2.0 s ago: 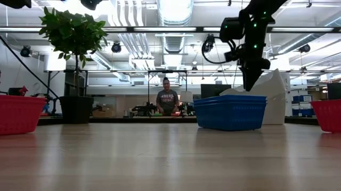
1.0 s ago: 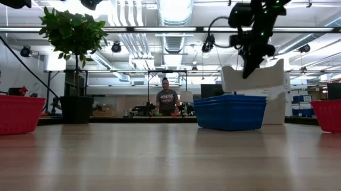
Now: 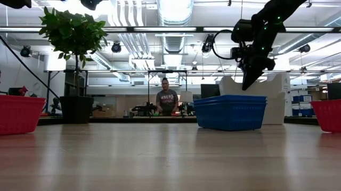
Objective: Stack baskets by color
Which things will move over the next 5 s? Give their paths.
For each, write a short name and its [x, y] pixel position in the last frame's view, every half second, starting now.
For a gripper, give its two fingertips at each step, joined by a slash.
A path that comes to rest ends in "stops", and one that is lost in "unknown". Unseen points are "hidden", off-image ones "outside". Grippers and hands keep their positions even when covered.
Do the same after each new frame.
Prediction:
white plastic basket: [251, 90] [252, 94] [252, 99] stops
robot's left gripper: outside outside outside outside outside [146, 4]/outside [173, 9]/outside [176, 7]/outside stops
robot's right gripper: [242, 89]/[242, 89] [242, 88]/[241, 88] [244, 79]/[244, 79] [241, 77]/[241, 78] [224, 58]/[224, 58] [229, 55]/[229, 55] [225, 51]/[225, 51] [226, 57]/[226, 57] [223, 42]/[223, 42] [234, 68]/[234, 68] [233, 71]/[233, 71]

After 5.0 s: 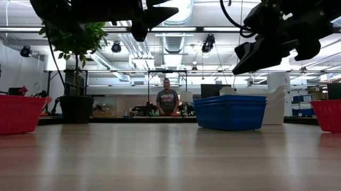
red plastic basket: [337, 116] [337, 116] [337, 116] [337, 116] [337, 116] [337, 116] [337, 116] [324, 116] [292, 116] [260, 117] [248, 117]
robot's left gripper: [176, 9]/outside [176, 19]/[178, 7] [175, 24]/[177, 12] [174, 28]/[176, 17] [175, 24]/[177, 14] [180, 9]/outside [180, 9]/outside [179, 9]/outside outside outside [178, 5]/outside
robot's right gripper: [233, 71]/[233, 71] [239, 70]/[234, 72] [259, 57]/[250, 60] [273, 57]/[266, 59] outside outside outside outside outside [299, 110]/[296, 109] [310, 75]/[292, 75]

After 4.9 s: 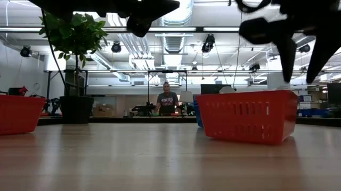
red plastic basket: [248, 117] [248, 117] [248, 117] [248, 117] [248, 117] [250, 117] [250, 117] [251, 117] [250, 115] [238, 95] [168, 69]
stack of blue baskets: [229, 112] [229, 112] [229, 112] [229, 112] [229, 112] [225, 112] [225, 112] [225, 112] [224, 113] stops
robot's left gripper: [178, 2]/outside [206, 15]/outside [232, 60]/[232, 52] [247, 67]/[249, 61] [249, 79]/[253, 76] [254, 90]/[256, 88] [249, 66]/[249, 65] [248, 67]/[249, 66] [252, 102]/[255, 103] [254, 98]/[254, 98] [137, 27]/[137, 27]
robot's right gripper: [304, 86]/[287, 85] [291, 40]/[281, 40] [287, 9]/[279, 11] [282, 16]/[276, 17] [282, 17]/[276, 17] [282, 18]/[276, 19] stops

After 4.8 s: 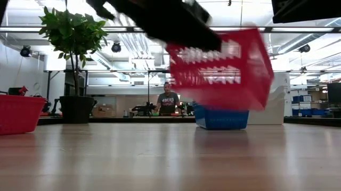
red plastic basket: [220, 70] [91, 69] [12, 74] [7, 85] [5, 91] [5, 92] [5, 92] [5, 92] [5, 92] [16, 92] [26, 77]
stack of red baskets: [11, 115] [11, 115] [11, 115] [14, 115] [14, 115] [14, 115] [14, 115] [14, 115] [14, 115] [19, 115] [20, 115]
robot's left gripper: [228, 49]/[228, 49] outside outside outside outside outside [4, 52]/[18, 46] [1, 67]/[2, 69] outside outside [31, 59]/[31, 59]

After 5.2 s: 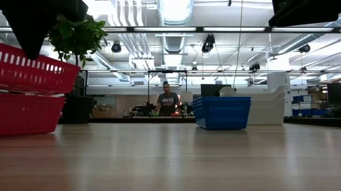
red plastic basket: [30, 71] [22, 73] [23, 83] [22, 100] [21, 107] stops
robot's left gripper: [31, 60]/[31, 60] [7, 54]/[7, 54] [7, 66]/[7, 66] [5, 67]/[6, 67] [93, 28]/[92, 20] outside [91, 11]/[91, 11] [78, 30]/[78, 30] [79, 32]/[79, 32] [79, 33]/[79, 33] [80, 35]/[80, 35]
robot's right gripper: [277, 23]/[272, 23] [277, 23]/[272, 23] [277, 23]/[272, 23] [277, 22]/[272, 23] [281, 24]/[275, 24] [254, 30]/[250, 31] [263, 35]/[260, 36] [268, 54]/[266, 54] [267, 48]/[266, 48] [265, 51]/[264, 52] [265, 51]/[264, 52]

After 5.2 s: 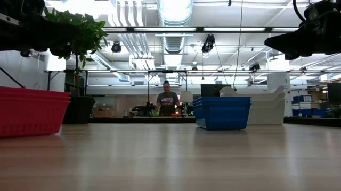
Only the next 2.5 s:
robot's left gripper: [80, 36]/[80, 36] [81, 41]/[81, 41] [81, 46]/[81, 46] [82, 54]/[82, 54] [82, 67]/[82, 67] [79, 87]/[79, 87]

